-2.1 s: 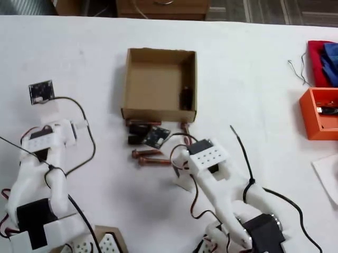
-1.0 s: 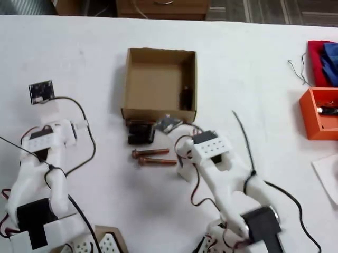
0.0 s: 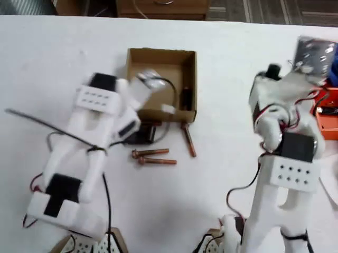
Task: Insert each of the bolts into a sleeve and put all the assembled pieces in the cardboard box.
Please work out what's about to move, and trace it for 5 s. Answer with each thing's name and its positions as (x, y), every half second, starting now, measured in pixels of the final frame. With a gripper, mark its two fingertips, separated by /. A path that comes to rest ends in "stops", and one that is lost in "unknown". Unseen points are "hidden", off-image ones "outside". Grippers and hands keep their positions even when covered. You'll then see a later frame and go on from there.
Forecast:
copper bolt: (157, 161) (157, 161) (157, 161) (157, 161) (157, 161) (158, 160) (158, 159) (155, 164) (148, 172) (141, 174) (124, 165)
black sleeve: (272, 74) (298, 57) (314, 45) stops
left gripper: (115, 122)/(122, 129) (137, 139)/(143, 151) (149, 149)/(158, 162) (146, 149)/(162, 157) (140, 152)/(157, 151) (140, 156)/(157, 154) (140, 159)/(155, 156) (141, 161)/(152, 158) (141, 162)/(150, 161) (135, 163)/(144, 163) (119, 155)/(128, 155)
right gripper: (265, 75)/(278, 78) (292, 57)/(305, 60) (307, 46)/(321, 49) stops

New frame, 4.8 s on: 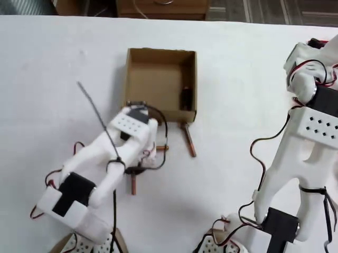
copper bolt: (134, 176) (110, 150) (96, 152) (97, 142) (97, 142) (97, 142) (97, 142) (97, 138) (98, 119) (100, 93) (109, 77)
black sleeve: (314, 46) (314, 46) (313, 47) (313, 47) (313, 47) (313, 47) (313, 47) (313, 48) (294, 50) (244, 58) (192, 69)
left gripper: (129, 164)/(138, 164) (104, 140)/(112, 140) (90, 143)/(99, 142) (91, 136)/(101, 135) (91, 138)/(102, 137) (91, 134)/(101, 133) (91, 132)/(100, 132) (91, 128)/(100, 127) (91, 107)/(100, 107) (90, 83)/(100, 82) (95, 72)/(107, 71)
right gripper: (307, 46)/(321, 50) (307, 46)/(321, 50) (307, 47)/(320, 51) (307, 47)/(320, 51) (307, 47)/(320, 51) (307, 47)/(320, 51) (307, 47)/(320, 51) (306, 48)/(320, 51) (287, 51)/(300, 54) (237, 60)/(250, 61) (184, 70)/(198, 69)

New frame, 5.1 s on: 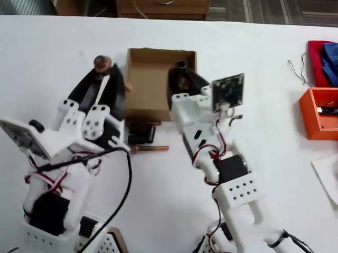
copper bolt: (113, 75) (145, 53) (157, 43) (162, 46) (163, 47) (161, 47) (165, 52) (166, 63) (167, 72) (167, 73) (180, 75)
black sleeve: (182, 70) (167, 76) (167, 76) (167, 76) (167, 76) (167, 76) (169, 76) hidden (167, 76) (167, 77) (180, 79)
left gripper: (98, 69)/(111, 67) (130, 43)/(143, 43) (145, 31)/(157, 31) (152, 35)/(165, 36) (154, 36)/(167, 37) (149, 36)/(162, 37) (156, 43)/(169, 45) (159, 56)/(171, 61) (157, 64)/(184, 72) (144, 55)/(180, 65) (28, 59)/(37, 48)
right gripper: (174, 71)/(187, 70) (160, 77)/(174, 73) (160, 77)/(174, 73) (160, 77)/(174, 73) (160, 77)/(174, 73) (160, 77)/(174, 73) (161, 77)/(175, 73) (161, 77)/(175, 73) (160, 77)/(174, 73) (160, 77)/(174, 74) (174, 78)/(188, 75)

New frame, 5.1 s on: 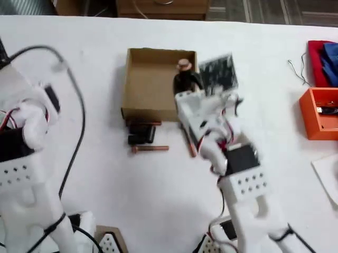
copper bolt: (184, 75) hidden hidden hidden hidden hidden hidden hidden hidden (178, 99) (178, 99)
black sleeve: (184, 80) hidden hidden hidden hidden hidden hidden hidden hidden (176, 99) (176, 99)
left gripper: (0, 61)/(2, 45) (22, 96)/(27, 86) (44, 132)/(52, 127) (57, 153)/(67, 151) (57, 153)/(67, 151) (57, 153)/(67, 151) (57, 153)/(67, 151) (57, 153)/(67, 151) (56, 153)/(66, 151) (55, 154)/(64, 152) (51, 156)/(60, 153)
right gripper: (177, 79)/(191, 75) (176, 85)/(188, 83) (174, 92)/(185, 90) (174, 96)/(184, 95) (174, 98)/(184, 96) (174, 99)/(185, 98) (174, 100)/(185, 99) (172, 101)/(185, 99) (171, 92)/(185, 90) (171, 77)/(186, 75) (162, 92)/(177, 89)

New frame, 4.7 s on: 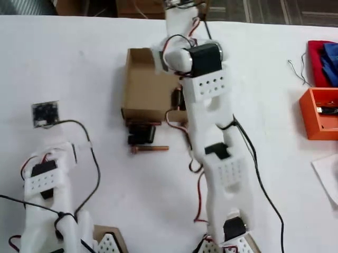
black sleeve: (150, 134) (150, 134) (150, 134) (152, 135) (154, 136) (155, 136) hidden (256, 115) (256, 117) stops
left gripper: (54, 154)/(64, 152) (48, 157)/(58, 153) (42, 160)/(51, 154) (42, 160)/(51, 154) (42, 160)/(51, 154) (42, 160)/(51, 154) (49, 157)/(58, 153) (82, 141)/(94, 151) (114, 138)/(128, 152) (134, 145)/(150, 156) (142, 150)/(158, 158)
right gripper: (172, 71)/(186, 69) (156, 105)/(171, 103) (139, 140)/(155, 137) (143, 138)/(157, 136) (147, 137)/(159, 135) (150, 137)/(161, 134) (169, 128)/(179, 125) (223, 118)/(234, 119) (250, 118)/(262, 121) stops

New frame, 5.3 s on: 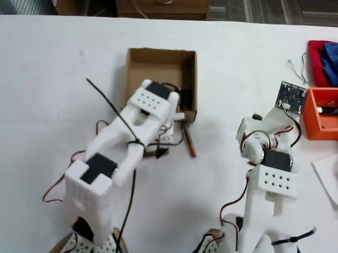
copper bolt: (151, 154) (151, 154) (151, 155) (151, 154) (147, 154) (125, 152) (97, 149) stops
left gripper: (141, 151)/(157, 158) (137, 149)/(152, 157) (137, 150)/(149, 161) (139, 152)/(147, 162) (135, 152)/(139, 160) (111, 150)/(114, 158) (83, 148)/(86, 156) (81, 146)/(84, 155) (79, 144)/(83, 153) (80, 128)/(93, 133) (80, 136)/(96, 135)

